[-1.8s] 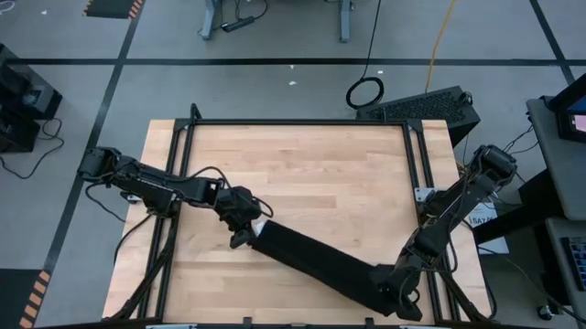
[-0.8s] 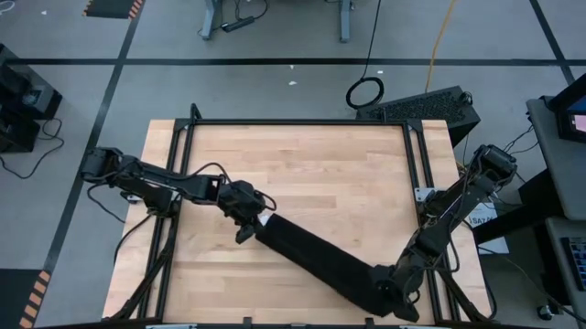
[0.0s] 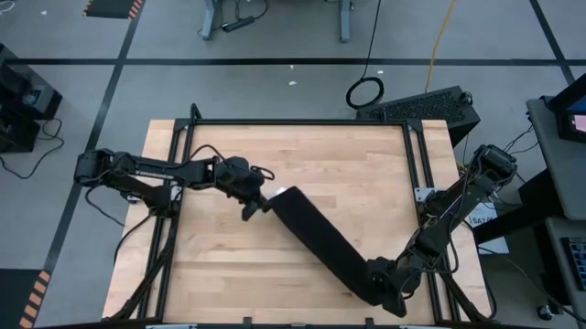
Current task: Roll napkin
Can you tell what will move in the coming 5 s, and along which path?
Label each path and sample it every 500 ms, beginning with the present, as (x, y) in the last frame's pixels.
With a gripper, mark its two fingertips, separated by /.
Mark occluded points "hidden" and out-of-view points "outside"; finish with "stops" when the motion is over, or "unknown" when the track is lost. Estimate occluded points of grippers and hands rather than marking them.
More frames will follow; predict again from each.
black cloth napkin: (324, 247) (325, 253) (326, 258) (327, 262) (328, 267) (330, 270) (331, 270) (331, 261) (326, 253) (322, 244) (316, 235)
robot's left gripper: (272, 208)/(272, 208) (260, 238)/(260, 238) (264, 227)/(265, 228) (261, 231)/(261, 231) (271, 222)/(271, 222) (276, 210)/(279, 214) (279, 223)/(280, 230) (279, 207)/(280, 213) (276, 185)/(278, 190) (278, 204)/(279, 210) (279, 193)/(278, 199)
robot's right gripper: (374, 305)/(374, 305) (387, 297)/(387, 297) (387, 298)/(387, 298) (383, 320)/(383, 320) (383, 316)/(383, 316) (384, 317)/(384, 317) (383, 316)/(383, 316) (382, 317)/(382, 317) (356, 293)/(356, 293) (351, 288)/(351, 288) (342, 284)/(342, 284)

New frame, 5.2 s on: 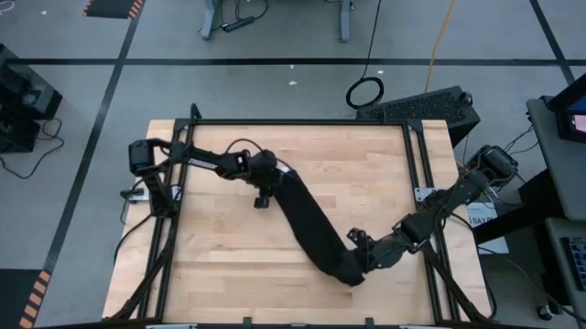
black cloth napkin: (313, 228) (314, 227) (314, 228) (318, 236) (321, 242) (322, 243) (323, 243) (323, 242) (315, 238) (306, 233) (312, 233)
robot's left gripper: (279, 188)/(277, 194) (284, 198)/(284, 204) (295, 219)/(295, 226) (297, 215)/(297, 222) (306, 215)/(305, 222) (294, 204)/(294, 211) (301, 204)/(299, 211) (279, 195)/(279, 201) (274, 190)/(273, 195) (270, 180)/(270, 186) (294, 208)/(294, 214)
robot's right gripper: (335, 274)/(335, 274) (333, 262)/(333, 262) (339, 271)/(339, 271) (343, 285)/(343, 285) (351, 284)/(351, 284) (352, 293)/(352, 293) (360, 287)/(360, 287) (369, 292)/(369, 292) (355, 284)/(355, 284) (342, 269)/(342, 269) (337, 261)/(337, 261)

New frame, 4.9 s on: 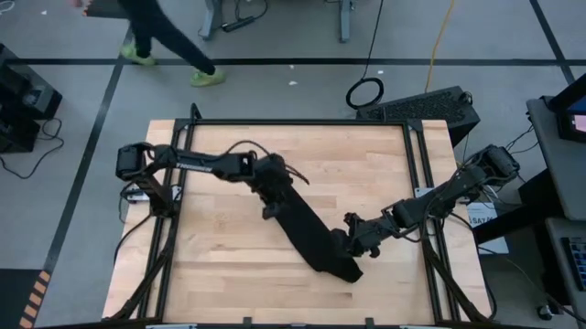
black cloth napkin: (313, 234) (309, 231) (304, 228) (310, 230) (300, 234) (289, 225) stops
robot's left gripper: (287, 204)/(287, 210) (292, 216)/(293, 222) (282, 212)/(283, 216) (279, 215)/(279, 219) (273, 211)/(272, 215) (281, 204)/(281, 208) (289, 267)/(291, 272) (287, 262)/(291, 269) (301, 260)/(307, 267) (307, 278)/(316, 293) (300, 277)/(308, 289)
robot's right gripper: (334, 258)/(334, 258) (348, 265)/(348, 265) (344, 263)/(344, 263) (343, 259)/(348, 258) (355, 249)/(362, 246) (322, 261)/(325, 260) (319, 261)/(320, 260) (318, 250)/(320, 250) (342, 238)/(343, 237) (341, 237)/(342, 236) (344, 233)/(345, 231)

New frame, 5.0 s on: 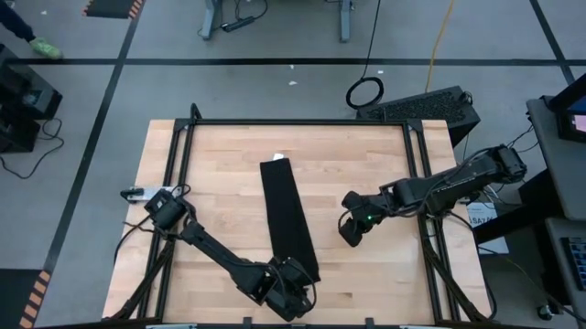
robot's left gripper: (300, 277)/(308, 289) (302, 269)/(308, 277) (308, 283)/(314, 292) (300, 271)/(309, 286) (297, 272)/(302, 280) (302, 282)/(302, 282) (297, 284)/(302, 296) (307, 279)/(310, 289) (302, 279)/(305, 289) (303, 283)/(303, 284) (301, 279)/(301, 279)
robot's right gripper: (344, 233)/(345, 231) (349, 241)/(350, 239) (350, 243)/(352, 242) (349, 240)/(351, 239) (350, 240)/(351, 239) (343, 252)/(344, 251) (343, 263)/(344, 262) stops

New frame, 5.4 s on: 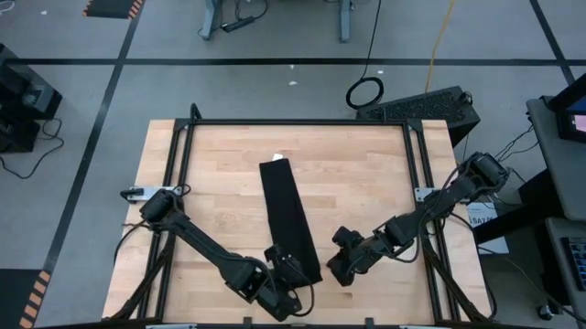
black cloth napkin: (288, 224) (288, 224) (288, 225) (289, 228) (292, 234) (292, 234) (292, 234) (292, 234) (292, 234) (293, 236) (295, 238)
robot's left gripper: (301, 274)/(301, 274) (292, 271)/(292, 271) (295, 270)/(295, 270) (298, 266)/(298, 266) (295, 269)/(296, 270) (305, 293)/(311, 307) (306, 287)/(311, 299) (304, 284)/(304, 285) (298, 270)/(298, 270) (311, 271)/(311, 271) (313, 267)/(313, 267)
robot's right gripper: (327, 266)/(328, 265) (302, 280)/(302, 279) (293, 276)/(294, 275) (298, 282)/(298, 281) (303, 286)/(304, 285) (307, 290)/(308, 289) (307, 290)/(308, 289) (306, 287)/(307, 285) (317, 276)/(318, 274) (304, 287)/(305, 286) (307, 291)/(307, 289)

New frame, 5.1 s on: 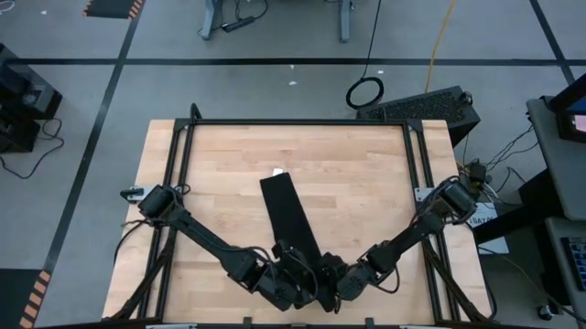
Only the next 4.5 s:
robot's left gripper: (312, 269)/(313, 269) (310, 276)/(310, 276) (309, 279)/(309, 279) (313, 283)/(313, 283) (317, 284)/(317, 284) (324, 276)/(324, 276) (332, 289)/(332, 289) (333, 285)/(333, 285) (333, 290)/(333, 290) (335, 290)/(335, 291)
robot's right gripper: (309, 290)/(310, 289) (310, 298)/(311, 296) (310, 301)/(311, 299) (334, 299)/(334, 296) (330, 299)/(331, 297) (325, 297)/(325, 297) (324, 296)/(324, 296) (329, 302)/(329, 302) (345, 304)/(345, 304) (348, 305)/(348, 305)

